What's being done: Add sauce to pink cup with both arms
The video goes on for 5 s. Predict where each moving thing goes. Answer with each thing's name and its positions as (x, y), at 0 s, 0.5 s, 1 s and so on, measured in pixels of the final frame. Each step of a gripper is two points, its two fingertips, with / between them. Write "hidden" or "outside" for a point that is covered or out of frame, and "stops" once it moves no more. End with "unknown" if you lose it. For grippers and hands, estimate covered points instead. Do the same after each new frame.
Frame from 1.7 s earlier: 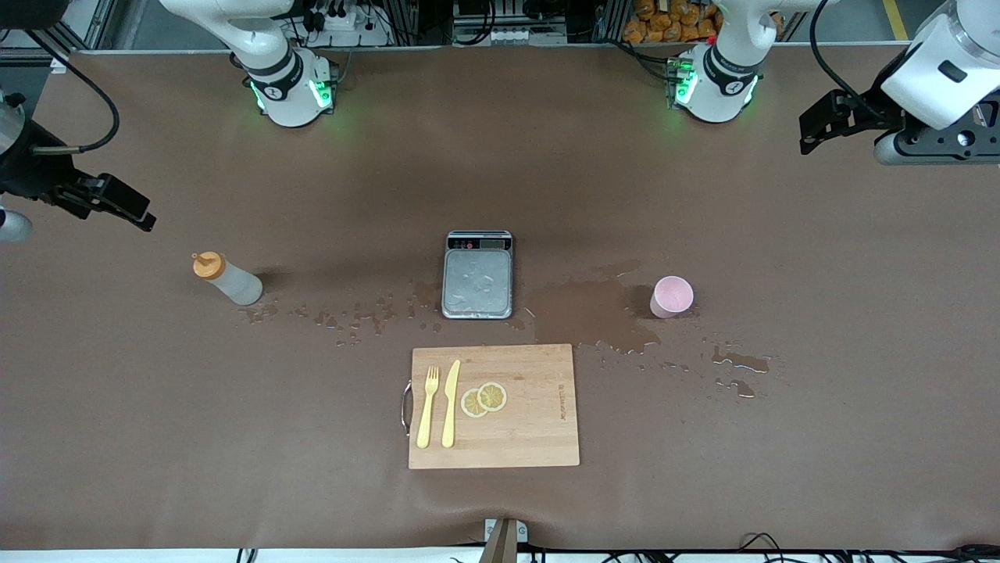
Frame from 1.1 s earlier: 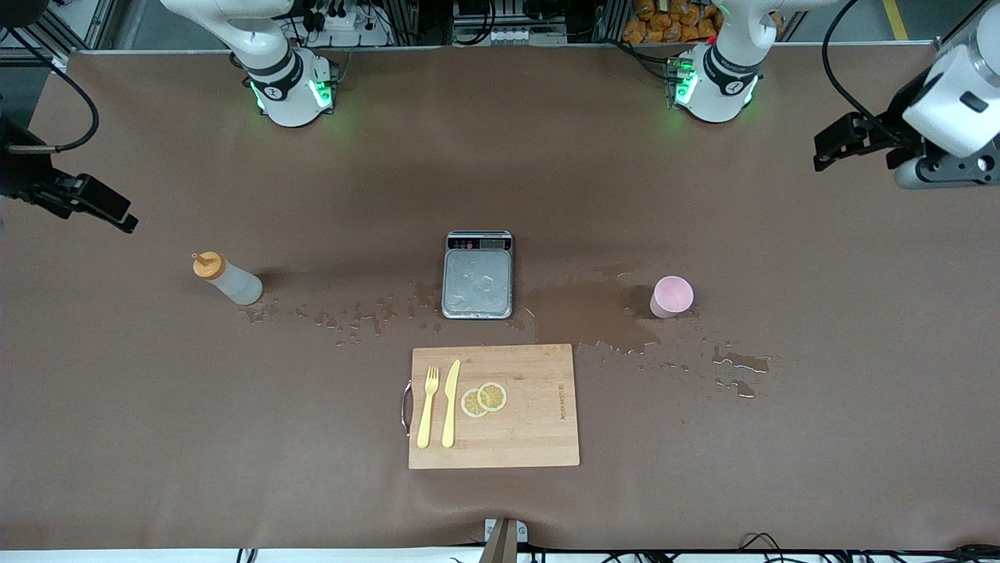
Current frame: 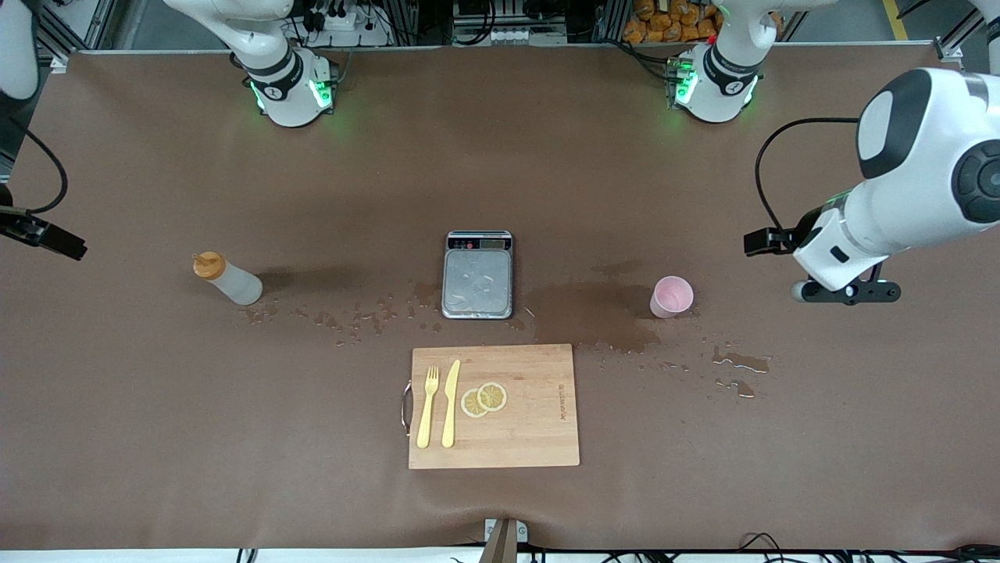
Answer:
pink cup: (672, 296) (672, 296) (672, 296) (672, 296) (672, 296) (672, 296) (672, 296) (662, 298) (622, 289) (555, 264) (492, 248)
robot's left gripper: (750, 251)/(803, 251) (721, 268)/(771, 269) (695, 282)/(743, 285) (682, 285)/(726, 287) (673, 293)/(715, 295) (670, 295)/(708, 297) (682, 297)/(692, 297) (686, 304)/(687, 304) (639, 291)/(640, 290) (571, 261)/(572, 260) (504, 240)/(506, 240)
robot's right gripper: (20, 231)/(81, 254) (32, 238)/(69, 266) (59, 243)/(80, 274) (93, 242)/(104, 277) (124, 247)/(127, 284) (151, 251)/(150, 288) (178, 252)/(179, 289) (191, 253)/(192, 290) (204, 261)/(203, 299) (215, 261)/(217, 298) (228, 260)/(232, 296)

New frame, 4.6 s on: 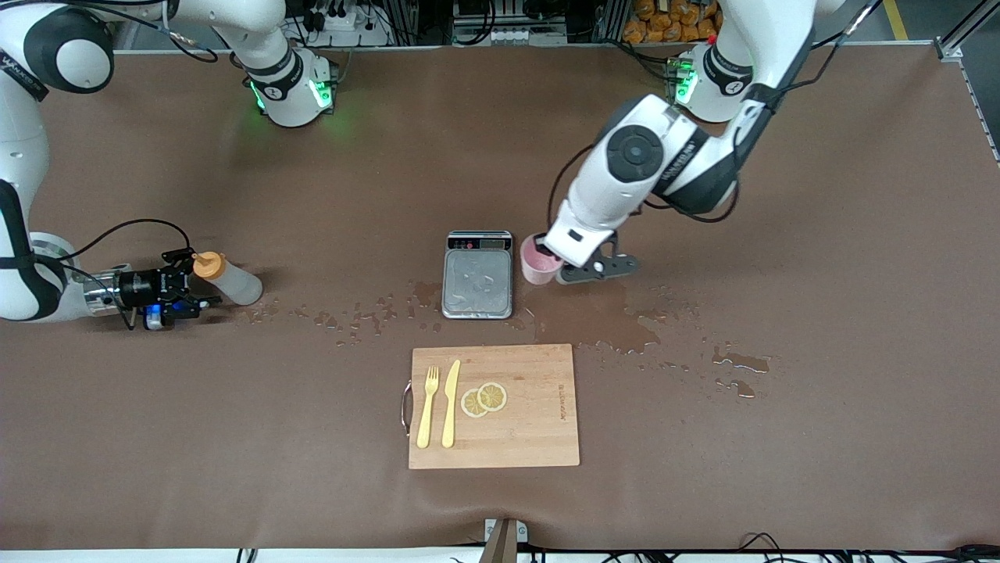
pink cup: (541, 258) (478, 246) (469, 266) (463, 271) stops
sauce bottle with orange cap: (230, 280) (230, 280) (230, 278) (230, 283) (224, 295) (231, 301) (249, 301) (268, 300) (291, 306) (336, 295) (361, 277)
robot's left gripper: (554, 255)/(556, 254) (495, 239)/(497, 239) (487, 262)/(489, 262) (477, 267)/(478, 266) (472, 269)/(481, 267) (453, 271)/(492, 263) (473, 269)/(520, 258) (562, 290)/(612, 275) (647, 290)/(702, 281) (718, 291)/(775, 288) (740, 292)/(797, 291)
robot's right gripper: (219, 260)/(221, 297) (230, 260)/(234, 296) (236, 263)/(240, 288) (237, 272)/(240, 288) (234, 283)/(239, 301) (227, 290)/(234, 312) (236, 294)/(244, 318) (271, 283)/(279, 307) (288, 288)/(292, 313) (327, 279)/(326, 303) (343, 264)/(342, 287)

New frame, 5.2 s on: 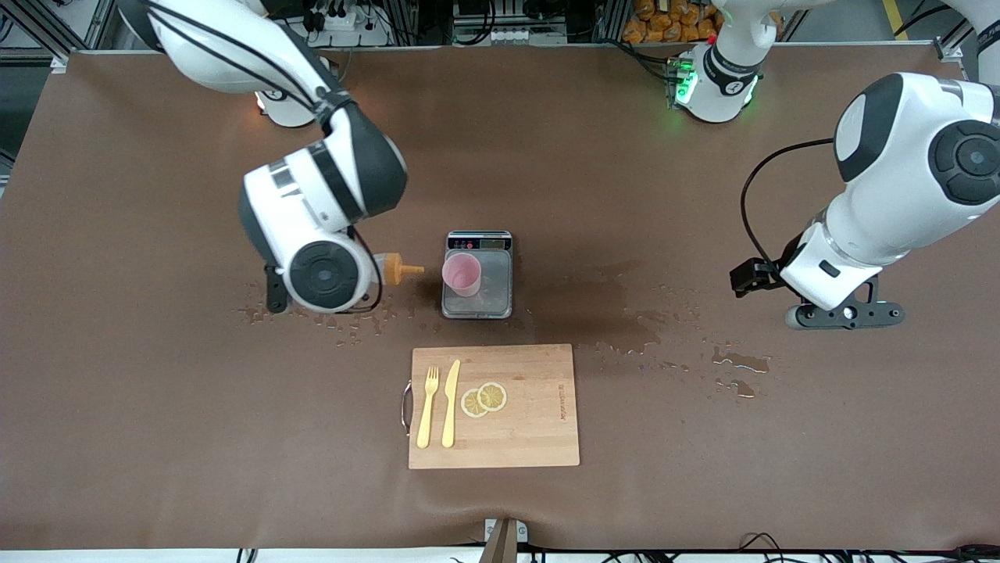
sauce bottle with orange cap: (370, 271) (392, 263) (402, 263) (402, 264) (374, 266) (327, 270) (269, 272) (207, 272) (195, 275) (207, 278) (215, 278)
robot's left gripper: (739, 292)/(796, 291) (740, 292)/(797, 290) (739, 291)/(795, 289) (739, 291)/(795, 289) (739, 291)/(795, 289) (751, 290)/(808, 290) (771, 271)/(832, 272) (779, 242)/(842, 244) (789, 214)/(853, 215) (797, 215)/(862, 216) (802, 199)/(868, 200)
robot's right gripper: (348, 255)/(348, 277) (357, 247)/(356, 269) (357, 248)/(355, 270) (355, 252)/(354, 271) (347, 255)/(346, 274) (314, 258)/(316, 278) (270, 254)/(277, 279) (217, 257)/(228, 281) (200, 262)/(208, 283) (217, 266)/(222, 285) (220, 263)/(226, 285)

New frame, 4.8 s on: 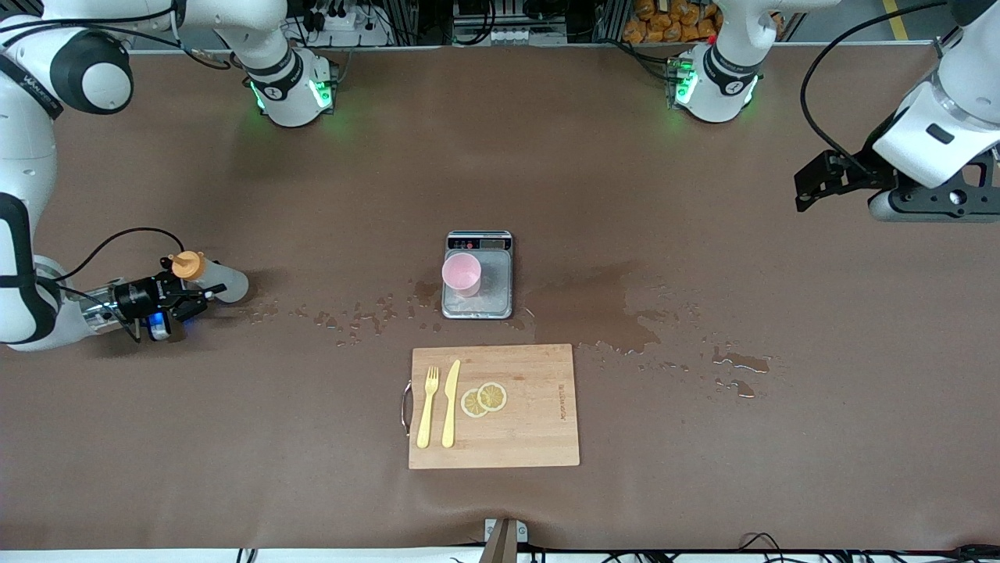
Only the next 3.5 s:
robot's left gripper: (800, 207)/(867, 208) (804, 189)/(871, 190) (819, 185)/(885, 184) stops
robot's right gripper: (219, 264)/(224, 285) (219, 262)/(226, 286) (204, 264)/(213, 300) (156, 277)/(162, 316) (138, 284)/(143, 324) (143, 281)/(155, 319) (174, 272)/(200, 305) (187, 257)/(228, 284)

